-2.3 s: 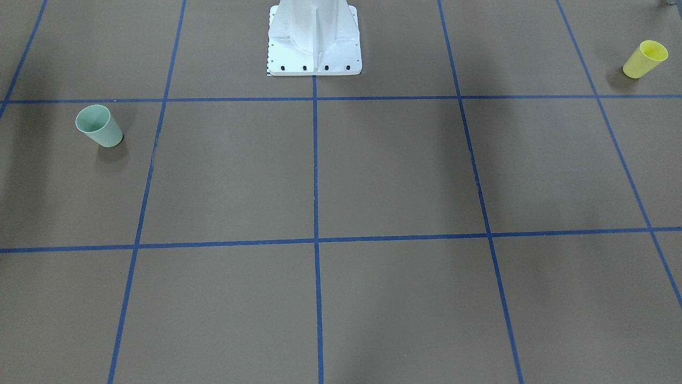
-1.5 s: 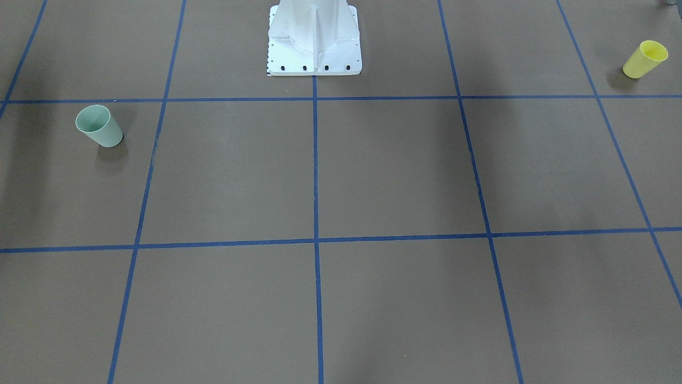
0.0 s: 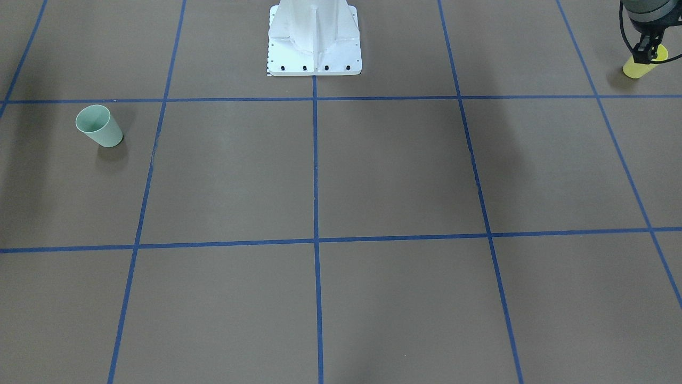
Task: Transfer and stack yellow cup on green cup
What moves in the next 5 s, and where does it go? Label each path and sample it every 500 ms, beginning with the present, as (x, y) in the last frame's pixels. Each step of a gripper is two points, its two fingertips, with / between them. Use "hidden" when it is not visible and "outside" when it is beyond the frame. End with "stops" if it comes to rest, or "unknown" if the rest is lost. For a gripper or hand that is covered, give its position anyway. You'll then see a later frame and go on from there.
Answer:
robot's left gripper: (672, 15)/(652, 55) (651, 16)/(650, 53) (625, 40)/(633, 70) (619, 44)/(630, 71) (626, 42)/(639, 69) (634, 42)/(646, 68) (644, 45)/(657, 71) (651, 47)/(660, 67) (671, 39)/(678, 60) outside outside

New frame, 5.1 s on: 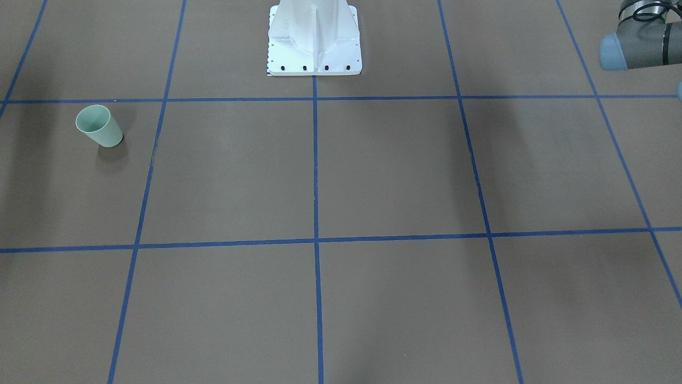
yellow cup: hidden hidden (658, 218) (569, 203) (491, 188) (429, 170) (411, 158) (394, 146) (380, 137) (367, 129) (354, 120)
robot's left gripper: outside outside outside/(664, 244) (584, 227)/(551, 219) (471, 204)/(445, 182) (421, 192)/(400, 168) (400, 182)/(379, 157) (388, 169)/(369, 145) (382, 164)/(364, 142) (365, 150)/(348, 128) (350, 144)/(333, 121)
robot's right gripper: outside outside outside outside (16, 172)/outside (93, 166)/(50, 180) (185, 157)/(145, 173) (230, 147)/(192, 168) (235, 151)/(197, 171) (291, 132)/(254, 152) (322, 125)/(286, 146)

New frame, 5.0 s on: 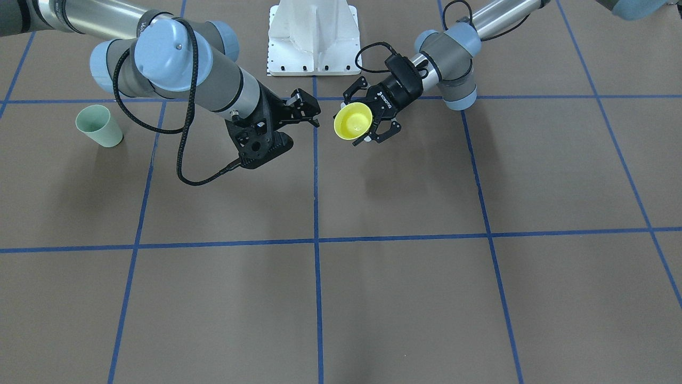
yellow cup: (355, 121) (350, 118) (346, 116) (341, 113) (340, 113) (338, 113) (336, 113) (334, 113) (333, 112) (333, 110) (307, 136)
robot's left gripper: (352, 144)/(335, 121) (344, 140)/(327, 117) (338, 138)/(322, 115) (337, 138)/(321, 114) (335, 138)/(318, 115) (334, 138)/(317, 114) (333, 137)/(316, 114) (333, 137)/(316, 114) (333, 137)/(316, 113) (339, 138)/(316, 106) (340, 137)/(317, 105)
robot's right gripper: (321, 125)/(285, 145) (335, 133)/(301, 152) (341, 128)/(309, 146) (343, 123)/(312, 140) (345, 117)/(314, 133) (337, 119)/(312, 132) (330, 122)/(317, 128) (324, 122)/(318, 126) (325, 120)/(320, 122) (324, 119)/(321, 121) (311, 130)/(309, 131)

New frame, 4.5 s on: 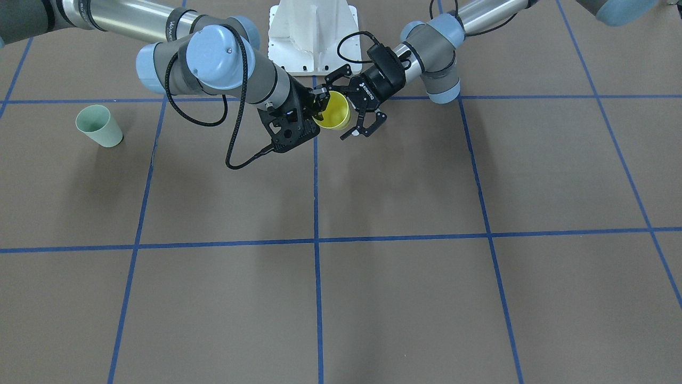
yellow cup: (332, 110) (304, 138) (275, 167) (196, 189) (104, 208) (44, 211) (54, 175) (65, 139) (74, 112) (79, 110) (84, 112)
robot's left gripper: (339, 138)/(316, 106) (341, 137)/(317, 105) (357, 132)/(331, 101) (409, 125)/(376, 99) (524, 169)/(482, 152) (603, 165)/(558, 154) (647, 156)/(602, 147) (655, 155)/(610, 146) stops
robot's right gripper: (323, 119)/(321, 121) (309, 132)/(307, 133) (274, 168)/(272, 169) (198, 214)/(196, 215) (75, 246)/(72, 247) (15, 212)/(12, 213) (26, 154)/(24, 155) (46, 128)/(44, 129) (57, 119)/(55, 120) (61, 116)/(59, 117) (65, 116)/(63, 117)

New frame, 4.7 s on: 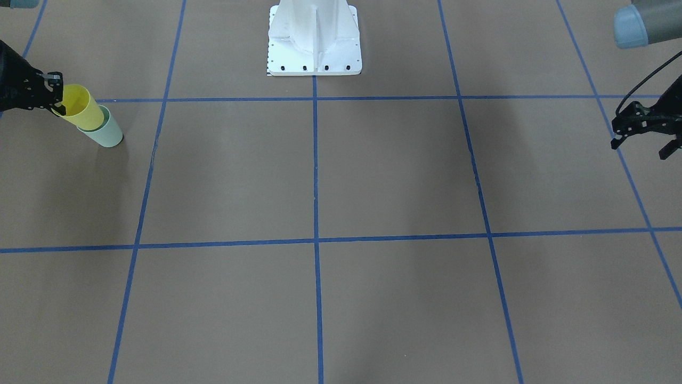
yellow cup: (81, 109) (86, 113) (91, 118) stops
robot's left gripper: (658, 156)/(614, 146) (658, 156)/(614, 146) (659, 155)/(614, 146) (663, 155)/(618, 146) outside/(679, 145) outside outside outside outside stops
robot's right gripper: (63, 116)/(61, 116) (66, 116)/(64, 117) (67, 118)/(64, 119) (75, 115)/(56, 121) (57, 118)/(13, 129) outside outside outside outside stops

